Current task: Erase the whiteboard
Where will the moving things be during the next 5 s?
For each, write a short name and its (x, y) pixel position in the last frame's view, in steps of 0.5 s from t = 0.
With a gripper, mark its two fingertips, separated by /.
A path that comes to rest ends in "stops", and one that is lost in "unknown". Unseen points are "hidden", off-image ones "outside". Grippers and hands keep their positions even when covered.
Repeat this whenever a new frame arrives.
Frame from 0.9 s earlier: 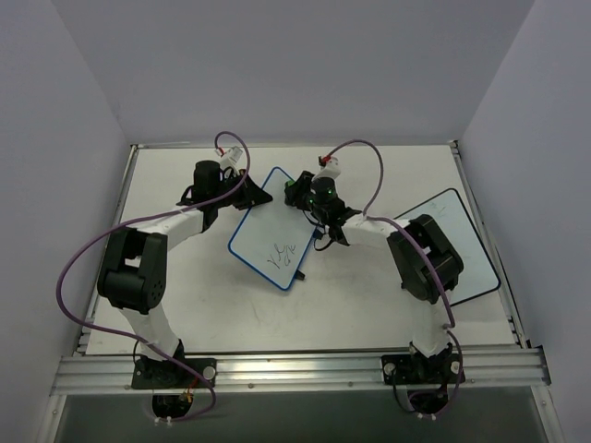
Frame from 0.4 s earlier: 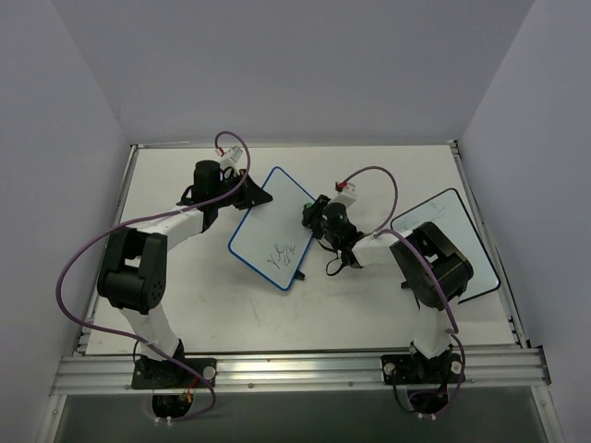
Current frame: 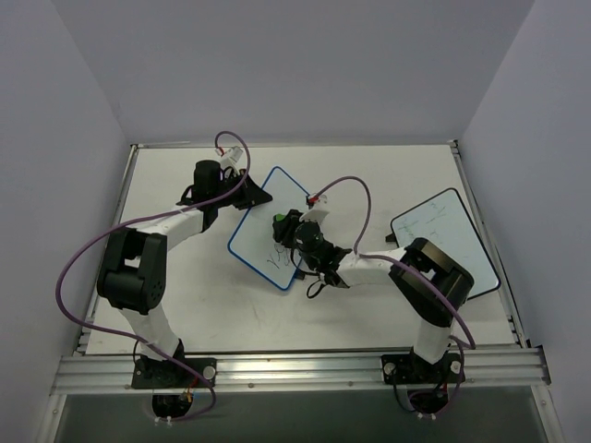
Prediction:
green eraser: (279, 222) (285, 234) (293, 240) (284, 236) (274, 237) (287, 241) (279, 249) (271, 253) (283, 253) (281, 252) (274, 252)
robot's right gripper: (274, 225)/(280, 226) (272, 235)/(279, 236) (292, 243)/(298, 244) (280, 238)/(287, 239) (266, 240)/(272, 240) (286, 245)/(292, 247) (282, 246)/(289, 247) (265, 257)/(272, 258) (285, 256)/(291, 257) (285, 255)/(291, 257) (256, 258)/(263, 259)

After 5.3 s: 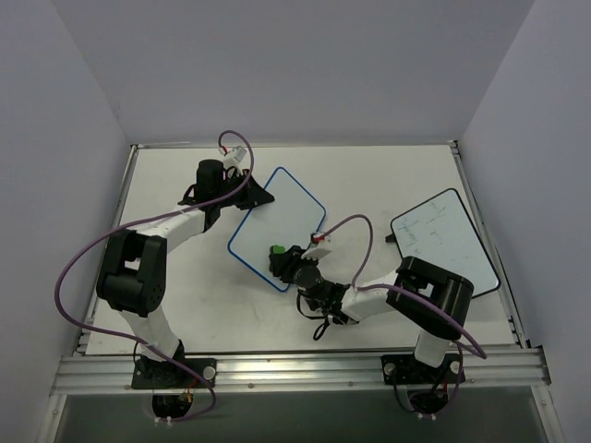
green eraser: (277, 253) (294, 250) (293, 249) (292, 248) (291, 248) (291, 249) (291, 246) (315, 227) (342, 201) (338, 192) (338, 191)
robot's left gripper: (273, 199)/(275, 199) (273, 199)/(274, 198) (265, 198)/(277, 197) (262, 204)/(277, 202) (254, 204)/(271, 202) (232, 196)/(251, 192) (208, 191)/(231, 183) (203, 203)/(228, 197) (183, 208)/(212, 206) (177, 220)/(207, 219) (174, 221)/(204, 219)
robot's right gripper: (272, 256)/(278, 257) (289, 253)/(295, 254) (288, 252)/(295, 253) (287, 251)/(293, 252) (286, 251)/(293, 252) (286, 251)/(293, 252) (286, 253)/(292, 254) (309, 223)/(316, 225) (343, 194)/(350, 197) (331, 184)/(351, 190) (326, 182)/(356, 189)

